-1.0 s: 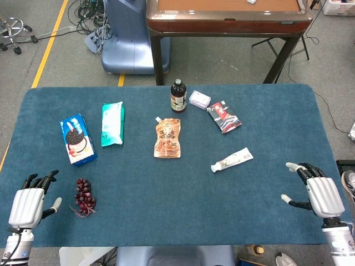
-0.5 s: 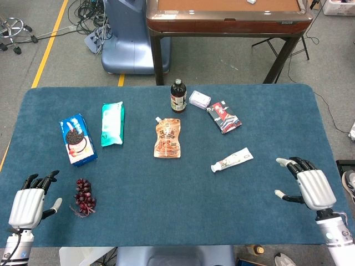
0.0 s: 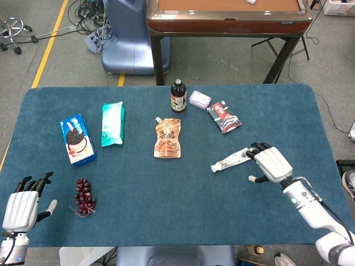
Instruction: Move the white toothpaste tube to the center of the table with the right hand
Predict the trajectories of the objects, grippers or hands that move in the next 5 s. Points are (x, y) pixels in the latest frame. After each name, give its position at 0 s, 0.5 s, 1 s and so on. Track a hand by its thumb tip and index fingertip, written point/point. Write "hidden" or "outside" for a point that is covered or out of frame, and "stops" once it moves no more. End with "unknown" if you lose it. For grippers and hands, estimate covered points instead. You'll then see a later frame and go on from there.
white toothpaste tube: (233, 160) (233, 160) (233, 160) (233, 160) (234, 161) (232, 163) (225, 166) (208, 163) (189, 165) (177, 165) (174, 164)
left robot hand: (55, 201)/(52, 173) (53, 202)/(49, 173) (53, 202)/(49, 174) (52, 203)/(49, 175) (52, 203)/(49, 175) (53, 202)/(50, 173) (67, 193)/(69, 165) (92, 187)/(104, 161) (114, 187)/(132, 162) (128, 189)/(149, 166) (133, 192)/(154, 170)
right robot hand: (250, 177)/(246, 153) (234, 172)/(226, 152) (227, 170)/(220, 154) (227, 170)/(221, 156) (228, 169)/(223, 157) (225, 168)/(221, 157) (218, 168)/(212, 157) (202, 167)/(193, 158) (185, 170)/(173, 161) (173, 170)/(161, 161) (169, 170)/(157, 161)

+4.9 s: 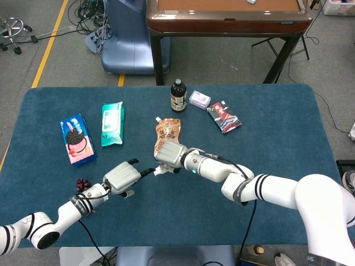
white toothpaste tube: (174, 164) (172, 163) (171, 163) (170, 162) (169, 162) (168, 163) (167, 163) (172, 163) (178, 166) (178, 174) (176, 177)
left robot hand: (133, 192)/(155, 170) (132, 194)/(153, 172) (132, 196)/(153, 175) (133, 196)/(153, 176) (133, 196)/(154, 177) (133, 198)/(153, 179) (133, 198)/(153, 181) (127, 196)/(147, 178) (116, 192)/(135, 171) (111, 190)/(129, 168) (108, 184)/(124, 161)
right robot hand: (169, 170)/(157, 161) (168, 171)/(156, 162) (166, 172)/(154, 162) (165, 172)/(152, 162) (164, 172)/(151, 161) (162, 172)/(150, 161) (160, 173)/(148, 161) (165, 170)/(155, 159) (170, 169)/(162, 159) (174, 173)/(165, 162) (189, 160)/(168, 132)

